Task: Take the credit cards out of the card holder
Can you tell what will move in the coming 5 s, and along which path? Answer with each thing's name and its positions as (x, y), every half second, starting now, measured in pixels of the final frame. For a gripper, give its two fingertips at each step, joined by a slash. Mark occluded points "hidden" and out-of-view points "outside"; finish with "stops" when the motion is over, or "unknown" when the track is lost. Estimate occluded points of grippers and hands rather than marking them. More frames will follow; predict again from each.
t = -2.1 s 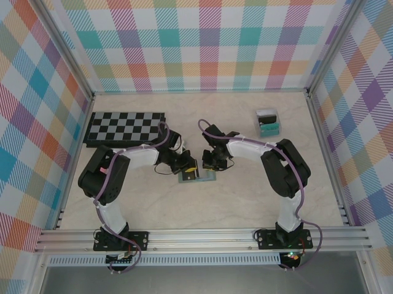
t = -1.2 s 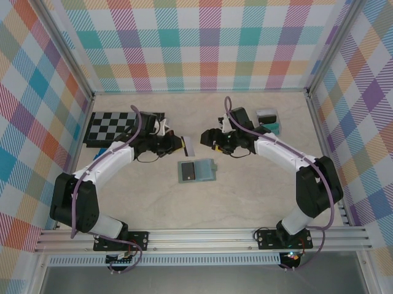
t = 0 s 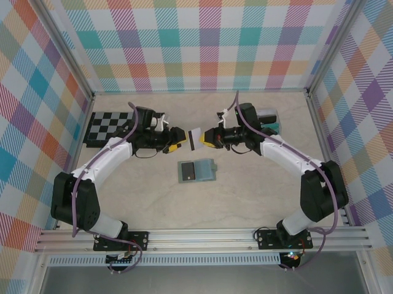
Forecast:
white card with black stripe: (195, 139) (233, 129) (247, 121) (260, 114) (265, 113) (266, 114) (266, 114) (266, 114) hidden hidden hidden
robot's left gripper: (175, 140)/(183, 134) (151, 145)/(169, 136) (148, 151)/(168, 143) (150, 153)/(169, 144) (151, 153)/(170, 144) (152, 153)/(170, 144) (153, 155)/(172, 146) (153, 155)/(172, 146) (153, 155)/(172, 146) (153, 156)/(171, 146) (160, 158)/(178, 149)
robot's right gripper: (202, 139)/(202, 139) (240, 129)/(240, 129) (263, 110)/(263, 110) (268, 107)/(268, 107) (267, 111)/(267, 111) (266, 111)/(266, 111) (267, 110)/(267, 110) (268, 109)/(268, 109) (267, 105)/(268, 108) (261, 108)/(266, 117) (226, 131)/(241, 140)

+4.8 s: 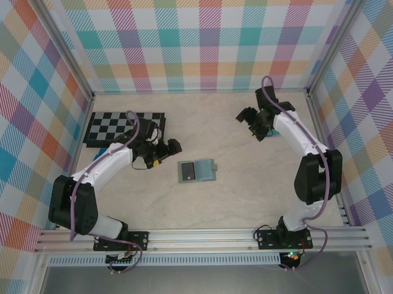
robot's left gripper: (156, 157)/(174, 147) (165, 165)/(181, 156) (175, 165)/(181, 161) (177, 167)/(180, 166) (177, 168)/(178, 167) (177, 169)/(178, 168) (177, 169)/(178, 168) (177, 169)/(178, 169) (177, 169)/(178, 168) (176, 169)/(179, 167) (178, 165)/(179, 165)
robot's right gripper: (241, 121)/(254, 133) (200, 154)/(212, 156) (197, 163)/(202, 165) (197, 169)/(199, 170) (196, 169)/(197, 169) (195, 169)/(196, 170) (194, 169)/(196, 170) (194, 169)/(196, 170) (195, 170)/(195, 170) (197, 169)/(197, 169) (201, 169)/(201, 169)

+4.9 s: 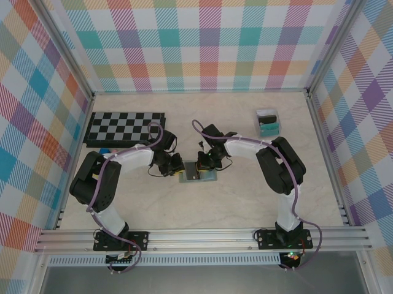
black card: (192, 171) (192, 171) (192, 171) (192, 171) (192, 171) (192, 171) (194, 170) (197, 167) (197, 161) (197, 156) (195, 151)
robot's left gripper: (177, 167)/(178, 166) (176, 164)/(178, 163) (180, 160)/(182, 159) (183, 166)/(183, 166) (183, 166)/(183, 166) (183, 166)/(183, 166) (181, 166)/(184, 165) (180, 166)/(183, 165) (182, 164)/(188, 159) (184, 153)/(189, 144) (188, 137)/(188, 136)
robot's right gripper: (200, 169)/(200, 169) (201, 169)/(201, 169) (201, 168)/(201, 168) (201, 169)/(201, 169) (198, 169)/(201, 169) (197, 170)/(200, 170) (200, 169)/(200, 169) (205, 167)/(205, 167) (211, 161)/(211, 161) (205, 154)/(206, 154) (203, 151)/(203, 151)

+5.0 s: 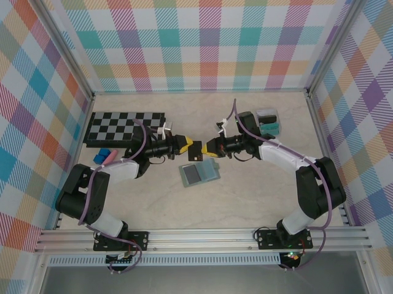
black card: (195, 151) (195, 149) (194, 149) (215, 139) hidden (265, 115) (266, 118) stops
robot's left gripper: (188, 136)/(188, 136) (187, 134)/(187, 134) (187, 134)/(187, 134) (164, 138)/(175, 130) (146, 150)/(166, 142) (147, 154)/(167, 146) (149, 157)/(169, 149) stops
robot's right gripper: (203, 151)/(203, 151) (200, 144)/(201, 146) (199, 145)/(200, 145) (215, 137)/(215, 137) (256, 115)/(256, 115) (272, 114)/(272, 114) (275, 116)/(275, 116) (274, 117)/(274, 117) (273, 116)/(273, 116) (273, 115)/(273, 117) (268, 110)/(271, 116)

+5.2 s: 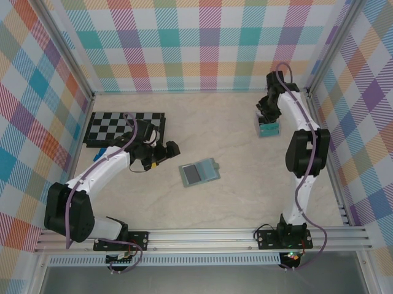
robot's left gripper: (153, 158)/(172, 149) (168, 163)/(184, 154) (178, 166)/(188, 159) (180, 166)/(187, 162) (181, 168)/(186, 165) (181, 168)/(186, 165) (181, 168)/(186, 165) (163, 162)/(169, 157) (172, 160)/(177, 156) (191, 163)/(193, 162) (193, 166)/(195, 164)
robot's right gripper: (262, 111)/(267, 118) (217, 137)/(228, 141) (208, 163)/(217, 164) (207, 164)/(214, 165) (207, 164)/(215, 165) (203, 166)/(211, 167) (198, 166)/(204, 167) (188, 170)/(194, 171) (201, 162)/(206, 162) (210, 165)/(213, 165) (210, 165)/(213, 165)

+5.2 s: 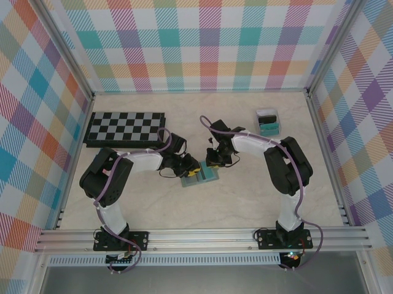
teal card with black stripe: (206, 170) (206, 170) (206, 170) (203, 170) (194, 170) (188, 166) (190, 159) (193, 152) (192, 151) (204, 151) (244, 142)
robot's left gripper: (193, 167)/(196, 164) (194, 166)/(196, 165) (195, 166)/(195, 165) (192, 166)/(192, 166) (183, 164)/(183, 164) (175, 162)/(175, 162) (181, 148)/(181, 148) (181, 145)/(181, 145) (180, 147)/(180, 147) (159, 158)/(172, 148) (144, 159)/(162, 148)
robot's right gripper: (210, 165)/(213, 165) (210, 166)/(212, 166) (210, 166)/(212, 166) (210, 166)/(213, 166) (208, 165)/(212, 165) (202, 156)/(209, 158) (192, 152)/(201, 157) (191, 151)/(196, 154) (194, 153)/(194, 153) (204, 153)/(204, 153) (248, 138)/(248, 138)

